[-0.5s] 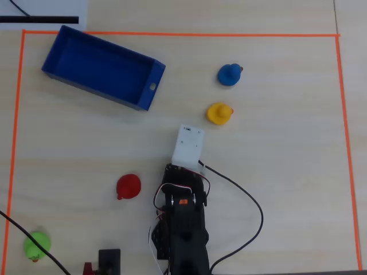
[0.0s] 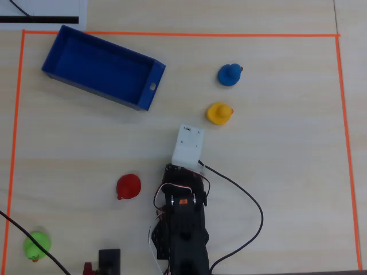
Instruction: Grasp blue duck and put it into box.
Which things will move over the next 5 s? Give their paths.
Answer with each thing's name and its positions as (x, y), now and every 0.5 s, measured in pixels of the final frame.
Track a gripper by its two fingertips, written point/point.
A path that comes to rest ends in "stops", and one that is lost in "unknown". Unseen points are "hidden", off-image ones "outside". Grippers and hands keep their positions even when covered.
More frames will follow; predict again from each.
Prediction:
blue rubber duck: (230, 75) (230, 75) (230, 75) (230, 75) (230, 75) (230, 75) (230, 75) (230, 75) (195, 66) hidden hidden
gripper: (180, 170)/(175, 169) (180, 170)/(175, 169) (180, 170)/(176, 169) (183, 170)/(182, 169) (227, 102)/(206, 88) (249, 62)/(229, 48) (252, 65)/(234, 53) (246, 77)/(229, 65) (238, 68)/(237, 66) (117, 69)/(115, 67) (88, 56)/(85, 55)

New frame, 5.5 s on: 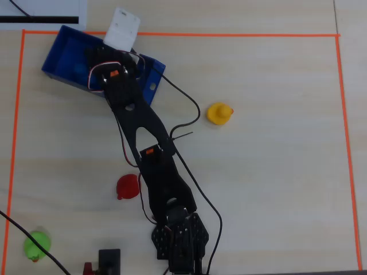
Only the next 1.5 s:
gripper: (110, 57)/(92, 48) (157, 102)/(157, 102) (178, 157)/(178, 157) (179, 171)/(177, 170)

